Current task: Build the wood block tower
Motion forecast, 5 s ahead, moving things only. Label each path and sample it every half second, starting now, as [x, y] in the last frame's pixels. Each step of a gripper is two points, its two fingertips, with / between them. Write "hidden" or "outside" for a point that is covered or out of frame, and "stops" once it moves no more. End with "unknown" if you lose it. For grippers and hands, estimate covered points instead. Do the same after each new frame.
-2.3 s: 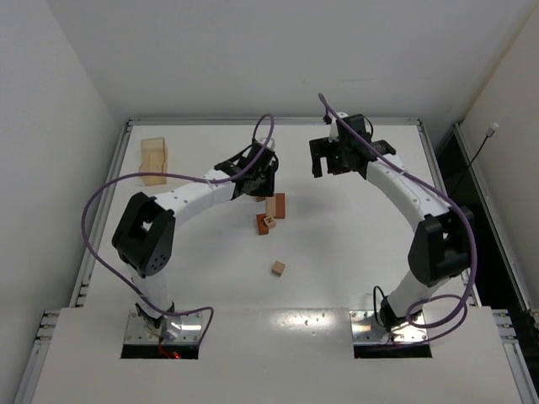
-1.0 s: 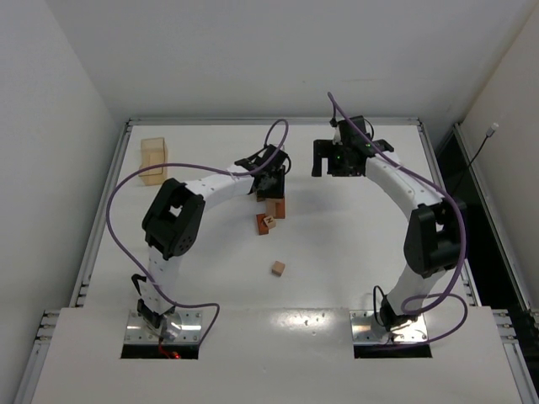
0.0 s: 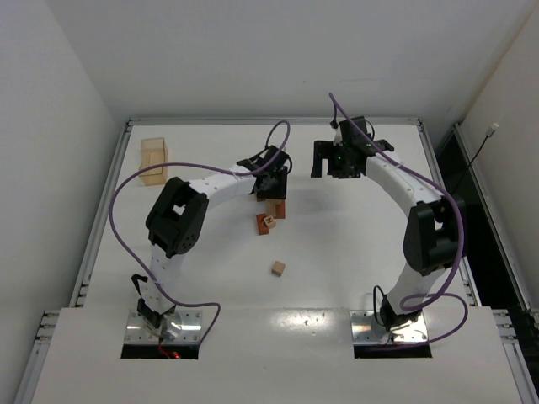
robot's left gripper: [275, 198]/[283, 198] [265, 182]/[284, 184] [183, 148]/[211, 144] [181, 163]/[208, 161] [182, 167]/[208, 164] stops
robot's right gripper: [312, 175]/[335, 176] [313, 184]/[336, 183] [280, 216]/[292, 196] [274, 239]/[275, 219] [268, 238]/[269, 219] [266, 235]/[267, 219] [267, 228]/[267, 222] [269, 234]/[269, 230] [267, 229]/[268, 215] [269, 237]/[271, 222] [270, 234]/[270, 229]

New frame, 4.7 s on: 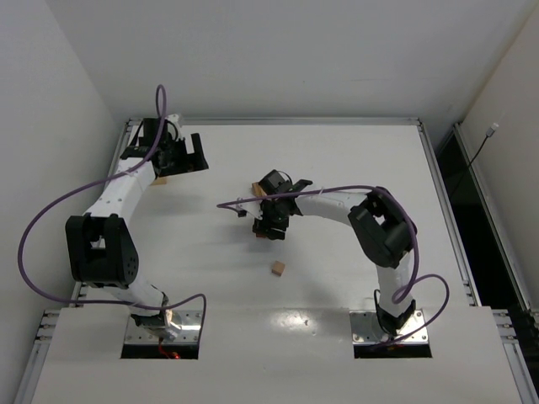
wooden cube with letter H: hidden hidden [269, 215] hidden hidden [278, 211] [277, 211] [276, 209] stops
robot's left gripper: [183, 171]/[208, 167] [183, 171]/[208, 166] [182, 171]/[207, 166] [177, 174]/[203, 168] [176, 174]/[202, 167] [176, 174]/[202, 168] [177, 177]/[203, 170] [177, 177]/[203, 170] [178, 178]/[203, 172] [181, 180]/[206, 174] [226, 183]/[253, 186]
robot's right gripper: [270, 238]/[271, 224] [270, 235]/[270, 229] [270, 225]/[271, 218] [274, 212]/[280, 209] [273, 214]/[279, 212] [276, 220]/[283, 219] [274, 213]/[280, 213] [273, 211]/[279, 210] [266, 212]/[280, 211] [272, 221]/[292, 218] [294, 181]/[320, 168]

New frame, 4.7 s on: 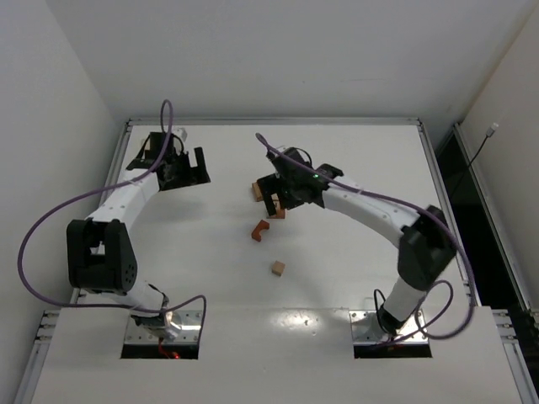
long striped wooden block: [259, 191] [259, 191] [259, 191] [259, 191] [255, 192] [247, 196] [257, 202] [268, 200] [273, 199] stops
robot's left gripper: [186, 185]/[211, 180] [238, 179]/[264, 181] [243, 194]/[266, 195] [252, 190]/[269, 190] [250, 193]/[263, 192] [243, 196]/[248, 195] [256, 201]/[263, 201] [270, 203]/[276, 203] [273, 205]/[279, 205] [276, 203]/[282, 204] [277, 202]/[283, 202]
robot's right gripper: [269, 209]/[293, 200] [309, 184]/[335, 173] [322, 179]/[348, 170] [323, 179]/[348, 173] [322, 182]/[346, 176] [321, 185]/[345, 178] [326, 188]/[350, 184] stops

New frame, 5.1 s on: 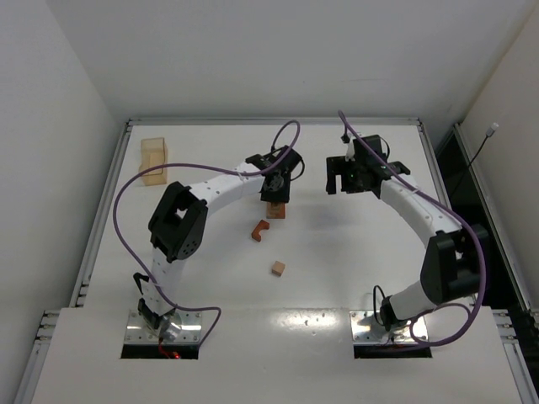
robot's left gripper: [277, 202]/[282, 202] [274, 200]/[280, 200] [274, 198]/[279, 198] [274, 198]/[280, 198] [265, 204]/[287, 205] [264, 190]/[290, 193] [193, 159]/[223, 157] [183, 176]/[213, 174] [188, 180]/[217, 178] [232, 218]/[247, 221] [252, 223]/[265, 227]
robot's right gripper: [327, 188]/[350, 186] [327, 189]/[349, 187] [326, 190]/[349, 188] [326, 191]/[348, 189] [326, 191]/[348, 189] [328, 196]/[350, 192] [284, 247]/[294, 223] [275, 258]/[280, 230] [276, 255]/[282, 228] [297, 218]/[317, 202] [311, 200]/[335, 190]

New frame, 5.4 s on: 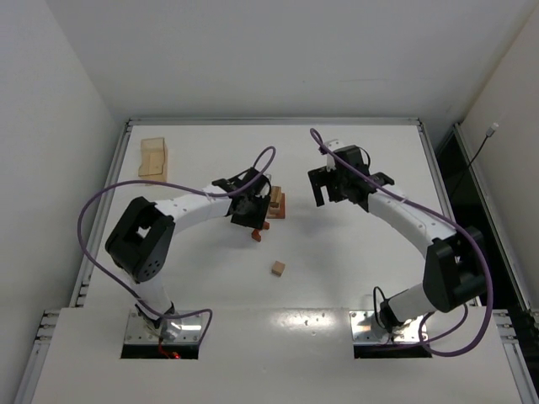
robot's left gripper: [251, 226]/[261, 229] [253, 229]/[260, 231] [257, 232]/[259, 233] [255, 235]/[257, 235] [247, 235]/[248, 236] [254, 230]/[254, 232] [262, 238]/[262, 239] [264, 237]/[264, 238] [264, 227]/[264, 228] [269, 222]/[269, 224] [269, 219]/[270, 221]
robot's right gripper: [316, 196]/[339, 188] [317, 197]/[341, 190] [316, 198]/[339, 191] [310, 199]/[328, 191] [308, 198]/[316, 189] [305, 207]/[310, 194] [301, 204]/[305, 190] [283, 222]/[285, 206] [273, 226]/[278, 212] [266, 229]/[271, 214] [271, 230]/[275, 217]

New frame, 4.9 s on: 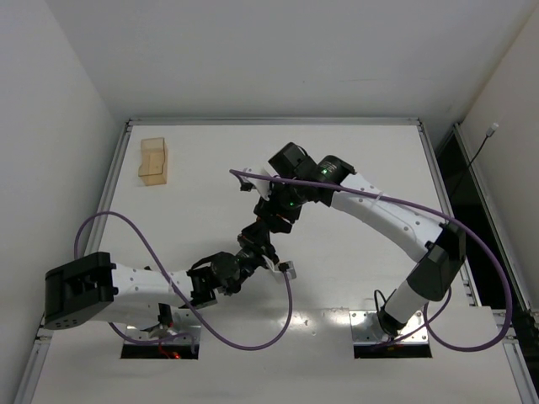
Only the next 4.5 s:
red-brown arch block: hidden [267, 219] [268, 221] [278, 189] [286, 171] [279, 183] [277, 189] stops
robot's left gripper: [269, 219]/[270, 221] [269, 219]/[270, 220] [259, 209]/[268, 226] [247, 207]/[262, 227] [212, 184]/[236, 196] [171, 165]/[197, 164] [170, 174]/[200, 171] [171, 176]/[201, 173] [175, 177]/[204, 174] [176, 177]/[205, 174]
robot's right gripper: [271, 230]/[275, 216] [273, 225]/[275, 219] [274, 226]/[276, 220] [281, 205]/[284, 199] [289, 179]/[295, 176] [269, 189]/[275, 188] [274, 190]/[280, 190] [271, 192]/[277, 192] stops

